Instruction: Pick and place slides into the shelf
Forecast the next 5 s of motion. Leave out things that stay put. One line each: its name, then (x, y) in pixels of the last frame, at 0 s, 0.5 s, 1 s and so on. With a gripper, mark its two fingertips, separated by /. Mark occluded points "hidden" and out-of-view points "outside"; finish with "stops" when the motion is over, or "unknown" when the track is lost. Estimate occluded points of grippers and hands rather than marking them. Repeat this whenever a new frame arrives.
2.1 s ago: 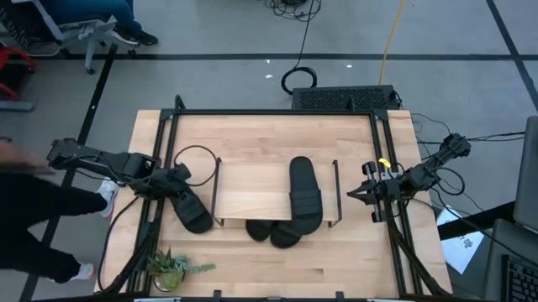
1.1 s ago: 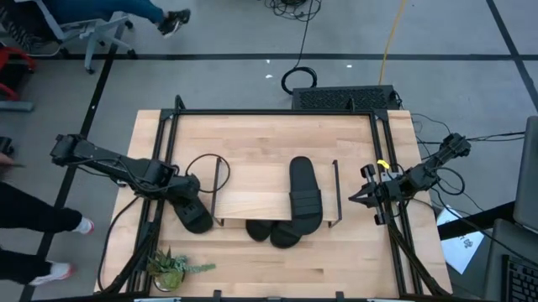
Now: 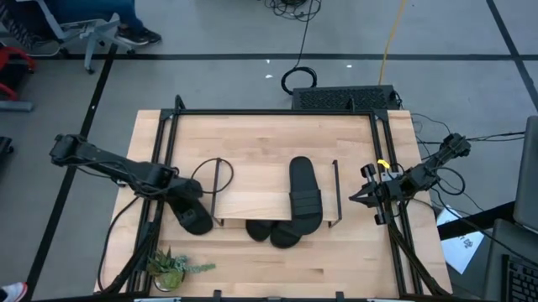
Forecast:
black slide sandal: (185, 203) (177, 191) (182, 177) (202, 179) (221, 181) (236, 181) (249, 182) (255, 188) (259, 194) stops
robot's left gripper: (193, 217)/(193, 217) (185, 205)/(185, 206) (189, 195)/(189, 195) (200, 207)/(200, 207) (221, 198)/(221, 198) (237, 188)/(237, 188) (248, 195)/(248, 195) (255, 202)/(255, 202) (257, 206)/(257, 207) (260, 206)/(260, 206) (263, 201)/(262, 203)

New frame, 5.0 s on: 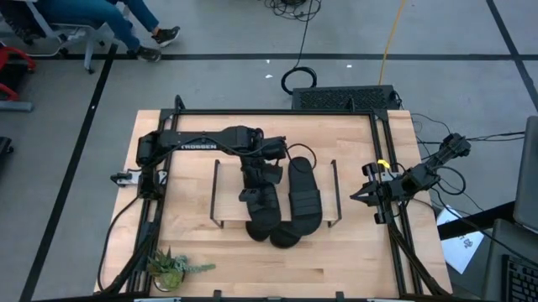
robot's left gripper: (263, 201)/(262, 203) (265, 199)/(261, 208) (263, 189)/(257, 204) (262, 176)/(257, 193) (232, 152)/(233, 154) (197, 170)/(197, 170) (198, 182)/(198, 182) (209, 196)/(209, 196) (212, 207)/(212, 207) (213, 211)/(213, 211) (203, 190)/(203, 190)

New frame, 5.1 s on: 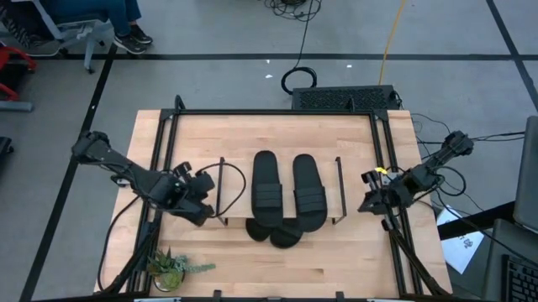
robot's left gripper: (208, 186)/(208, 186) (223, 186)/(223, 186) (244, 199)/(244, 199) (232, 190)/(232, 190) (231, 193)/(231, 193) (231, 192)/(231, 193) (222, 221)/(222, 221) (231, 254)/(231, 254) (252, 264)/(252, 264) (272, 256)/(272, 256) (281, 250)/(281, 250)
robot's right gripper: (359, 210)/(359, 210) (374, 253)/(374, 253) (333, 272)/(333, 272) (341, 287)/(341, 287) outside (293, 278)/(293, 278) (310, 290)/(310, 290) (332, 277)/(332, 277) (334, 248)/(334, 248) stops

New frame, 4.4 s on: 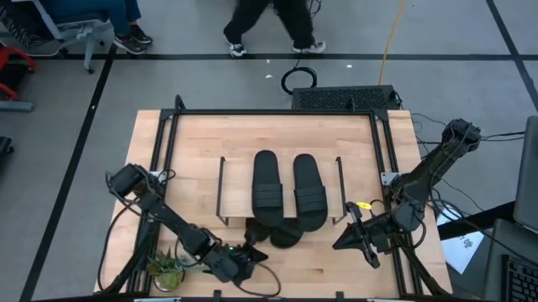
robot's left gripper: (268, 257)/(268, 257) (281, 252)/(281, 252) (279, 252)/(279, 252) (276, 256)/(276, 256) (273, 253)/(273, 253) (275, 251)/(275, 251) (279, 241)/(279, 241) (279, 247)/(279, 247) (269, 251)/(269, 251) (245, 243)/(245, 243) (246, 231)/(246, 231)

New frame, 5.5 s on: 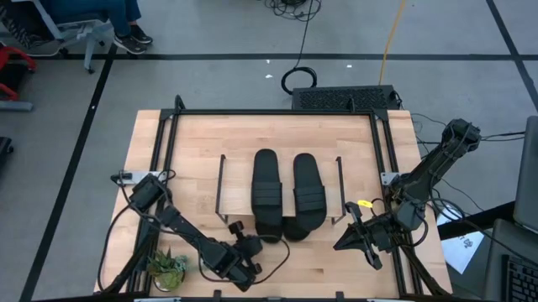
robot's left gripper: (261, 238)/(261, 238) (257, 251)/(257, 251) (254, 258)/(254, 258) (246, 224)/(246, 224) (245, 171)/(245, 171) (298, 178)/(298, 178) (212, 140)/(212, 140) (200, 178)/(200, 178) (210, 201)/(210, 201) (216, 208)/(216, 208) (222, 214)/(222, 214)
robot's right gripper: (335, 248)/(335, 248) (335, 249)/(335, 249) (342, 259)/(342, 259) stops

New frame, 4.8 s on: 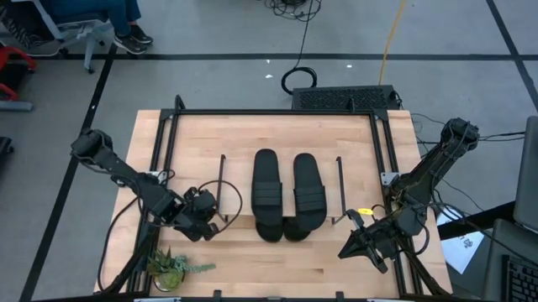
robot's left gripper: (219, 212)/(219, 212) (224, 215)/(224, 215) (222, 216)/(222, 216) (208, 191)/(208, 191) (212, 166)/(212, 166) (227, 167)/(227, 167) (212, 156)/(212, 156) (203, 167)/(203, 167) (203, 170)/(203, 170) (206, 176)/(206, 176) (209, 184)/(209, 184)
robot's right gripper: (340, 257)/(340, 257) (340, 257)/(340, 257) (340, 257)/(340, 257) (338, 254)/(338, 254) (325, 216)/(325, 216) (325, 164)/(325, 164) (345, 170)/(345, 170) (346, 185)/(346, 185) (347, 183)/(347, 183) (342, 186)/(342, 186) (340, 187)/(340, 187)

